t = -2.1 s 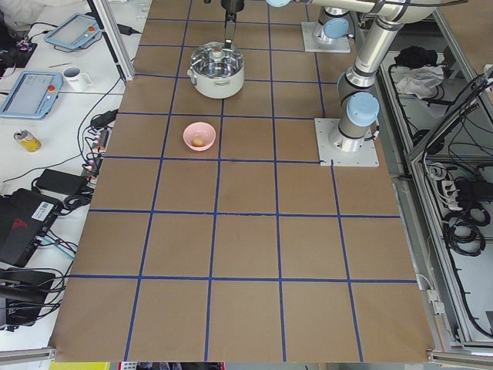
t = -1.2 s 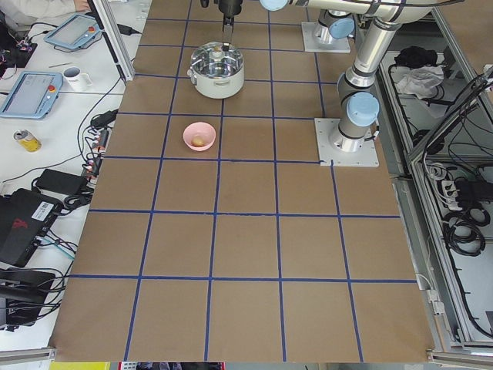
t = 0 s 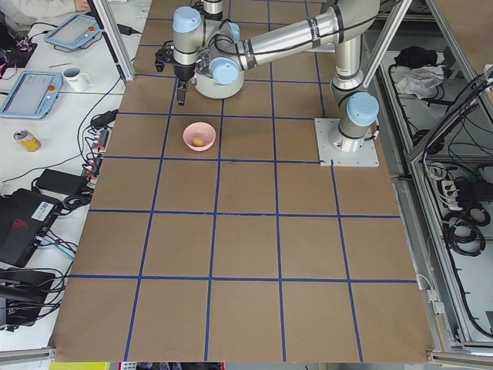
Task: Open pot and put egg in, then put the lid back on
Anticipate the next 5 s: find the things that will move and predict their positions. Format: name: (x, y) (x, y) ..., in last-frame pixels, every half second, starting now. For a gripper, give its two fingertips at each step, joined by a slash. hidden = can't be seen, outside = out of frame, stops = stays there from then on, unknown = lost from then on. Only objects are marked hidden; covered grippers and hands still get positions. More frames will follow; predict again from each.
brown egg: (198, 141) (198, 141) (198, 141) (198, 141) (198, 141) (199, 141) (200, 141) (200, 141) (200, 134) (200, 109) (203, 87)
glass pot lid: (217, 59) (217, 59) (217, 58) (216, 37) (215, 9) (215, 1) stops
right gripper: (181, 106)/(183, 99) (183, 119)/(183, 113) (186, 132)/(183, 127) (190, 139)/(187, 135) (196, 143)/(191, 139) (198, 145)/(193, 141) (199, 145)/(194, 141) (200, 145)/(195, 141) (202, 138)/(196, 134) (204, 113)/(198, 108) (207, 91)/(201, 86)

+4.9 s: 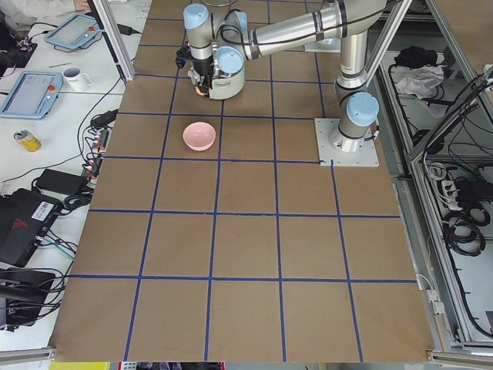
brown egg: (201, 90) (208, 79) (216, 67) (220, 64) (222, 68) (222, 67) stops
glass pot lid: (218, 0) hidden hidden hidden hidden (219, 5) (218, 18) (218, 34) (218, 50) (218, 58) (218, 59)
left gripper: outside outside outside outside outside outside (219, 18)/(219, 14) (219, 29)/(219, 25) (219, 44)/(219, 40) (220, 51)/(220, 48) (220, 52)/(220, 49)
right gripper: (206, 94)/(199, 89) (212, 82)/(206, 77) (218, 69)/(214, 65) (221, 62)/(219, 57) (221, 59)/(221, 53) (225, 54)/(225, 49) (229, 53)/(229, 47) (230, 54)/(230, 48) stops

